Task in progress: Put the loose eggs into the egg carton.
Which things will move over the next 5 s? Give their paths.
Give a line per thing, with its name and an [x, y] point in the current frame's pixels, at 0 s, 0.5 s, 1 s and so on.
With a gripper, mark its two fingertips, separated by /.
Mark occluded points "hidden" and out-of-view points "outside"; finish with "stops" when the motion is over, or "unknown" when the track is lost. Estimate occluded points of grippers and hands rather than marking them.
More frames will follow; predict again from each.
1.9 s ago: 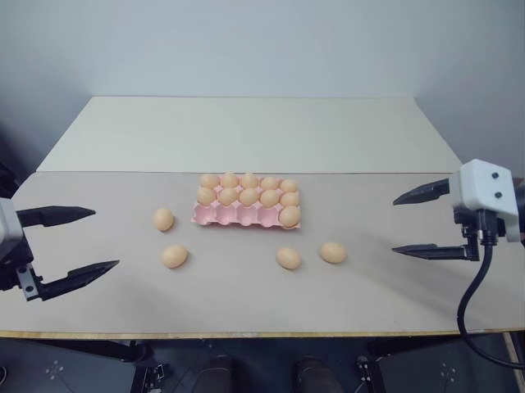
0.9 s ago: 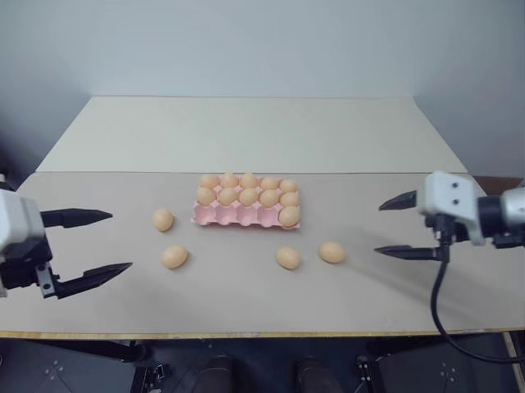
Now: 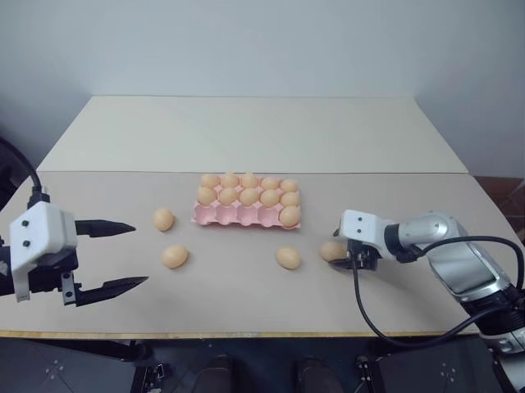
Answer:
brown egg: [333, 251] [308, 218] [271, 201] [265, 212] [266, 215] [266, 215] [266, 215] [266, 215] [265, 215] [261, 215] [259, 216]
brown egg: [288, 258] [284, 258] [286, 257] [287, 257] [287, 257] [287, 257] [287, 257] [287, 257] [275, 242] [248, 203] [239, 207]
left gripper: [136, 229]/[148, 278] [128, 238]/[141, 285] [118, 247]/[132, 293] [116, 246]/[130, 291] [120, 230]/[134, 277] [121, 225]/[134, 273] [124, 229]/[136, 277] [127, 234]/[138, 282] [126, 239]/[137, 286] [124, 245]/[135, 291] [118, 249]/[129, 296]
right gripper: [333, 235]/[328, 262] [310, 206]/[303, 227] [274, 191]/[264, 209] [267, 185]/[255, 214] [340, 209]/[335, 247] [379, 221]/[377, 262] [344, 225]/[338, 263] [299, 236]/[290, 266] [275, 231]/[267, 255] [250, 193]/[240, 212] [235, 185]/[222, 206]

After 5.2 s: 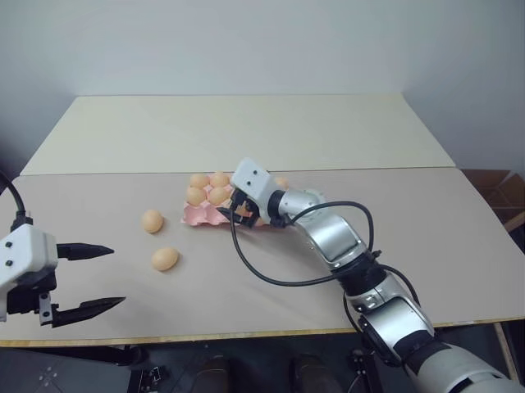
brown egg: [165, 259] [168, 257] [168, 257] [170, 256] [170, 257] [174, 251] [196, 216] [221, 198] [224, 213] stops
brown egg: [152, 221] [156, 220] [156, 220] [158, 219] [157, 219] [159, 219] [163, 217] hidden hidden hidden hidden
left gripper: [115, 251]/[126, 298] [114, 250]/[127, 296] [118, 262]/[134, 307] [138, 248]/[160, 281] [162, 241]/[183, 264] [171, 241]/[190, 257] [191, 207]/[213, 220] [217, 184]/[235, 199] [221, 174]/[239, 197] [194, 184]/[214, 203] [166, 193]/[190, 209]
right gripper: [230, 184]/[216, 208] [279, 188]/[267, 221] [346, 231]/[348, 274] [346, 231]/[343, 273] [342, 228]/[335, 270] [342, 225]/[332, 266] [338, 222]/[326, 263] [327, 228]/[314, 273] [331, 228]/[317, 272] [332, 223]/[318, 267] [333, 218]/[320, 261]

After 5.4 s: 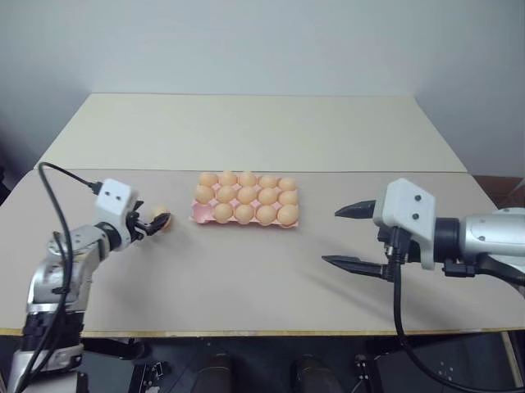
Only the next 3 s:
brown egg: [161, 218] [163, 215] [168, 190] [203, 196] [202, 208] stops
left gripper: [144, 201]/[171, 214] [157, 207]/[179, 216] [161, 181]/[185, 189] [201, 181]/[218, 195] [166, 194]/[188, 219] [125, 210]/[148, 245] [103, 215]/[126, 256]
right gripper: [334, 214]/[321, 257] [340, 210]/[323, 252] [341, 208]/[323, 249] [337, 210]/[318, 251] [351, 212]/[334, 252] [367, 213]/[354, 253] [379, 212]/[367, 251]

